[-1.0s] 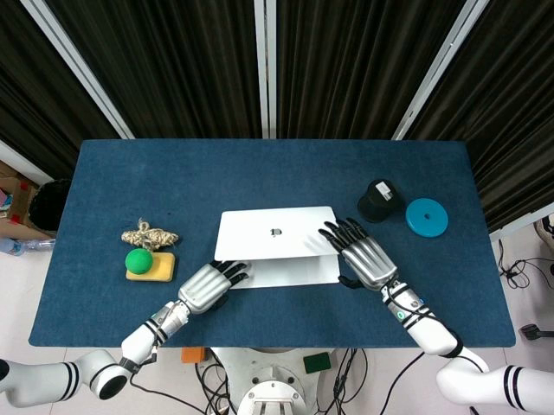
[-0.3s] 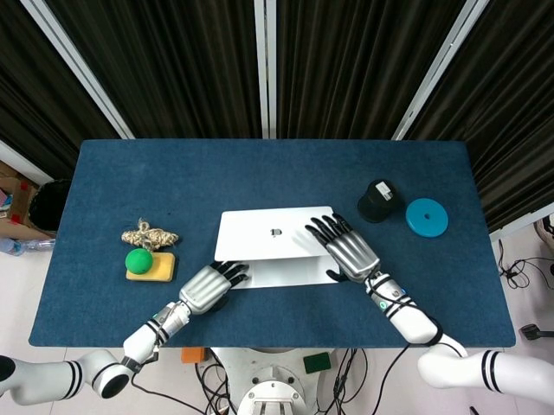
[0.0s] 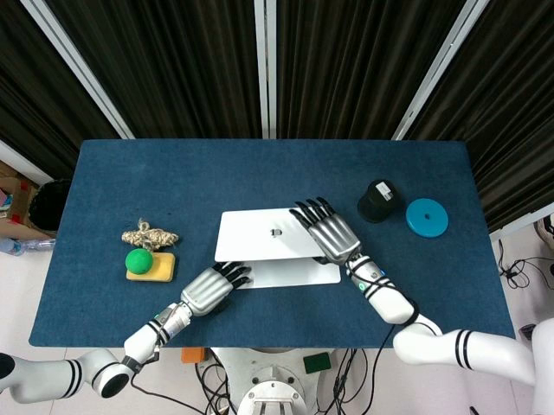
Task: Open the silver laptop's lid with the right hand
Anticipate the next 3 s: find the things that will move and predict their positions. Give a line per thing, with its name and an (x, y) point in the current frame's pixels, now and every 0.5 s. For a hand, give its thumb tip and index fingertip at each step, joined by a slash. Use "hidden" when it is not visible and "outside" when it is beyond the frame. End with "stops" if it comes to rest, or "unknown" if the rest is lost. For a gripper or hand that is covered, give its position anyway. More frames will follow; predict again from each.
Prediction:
silver laptop: (277, 247) (274, 243) (269, 232) (263, 219) stops
left robot hand: (229, 302)/(251, 279) (231, 301)/(252, 278) (229, 301)/(250, 278) (224, 302)/(246, 279) (206, 301)/(225, 276) (134, 288)/(143, 259) (63, 276)/(61, 242)
right robot hand: (313, 258)/(290, 211) (299, 221)/(278, 174) (293, 186)/(287, 139) (297, 163)/(300, 116) (313, 171)/(316, 124) (390, 229)/(396, 178) (466, 286)/(477, 232)

